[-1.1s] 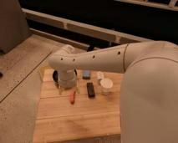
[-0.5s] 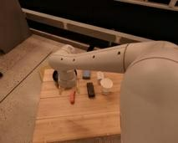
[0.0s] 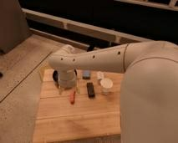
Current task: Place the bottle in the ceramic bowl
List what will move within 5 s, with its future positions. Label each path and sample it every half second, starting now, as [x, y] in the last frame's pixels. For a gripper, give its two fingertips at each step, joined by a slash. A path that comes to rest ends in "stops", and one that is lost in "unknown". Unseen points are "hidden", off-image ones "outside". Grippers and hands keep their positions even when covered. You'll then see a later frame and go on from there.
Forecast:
robot's right gripper: [62, 94]/[79, 93] [62, 94]/[79, 93] [62, 94]/[79, 93] [68, 83]/[85, 82] [79, 65]/[95, 62] [89, 58]/[104, 56] [100, 61]/[115, 60] [95, 66]/[109, 65] [96, 71]/[109, 71] [95, 77]/[106, 76] [98, 76]/[102, 76]

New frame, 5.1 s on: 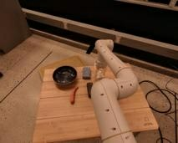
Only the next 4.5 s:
small white bottle: [100, 73] [94, 61] [89, 50] [68, 54] [67, 71] [69, 73] hidden hidden hidden hidden
robot's right gripper: [99, 75]/[101, 75] [102, 63]/[103, 63] [88, 52]/[89, 51] [67, 58]/[68, 57] [66, 71]/[67, 70] [70, 73]/[70, 73] [69, 73]/[70, 72] [67, 72]/[68, 72] [65, 74]/[68, 73] [61, 77]/[72, 70]

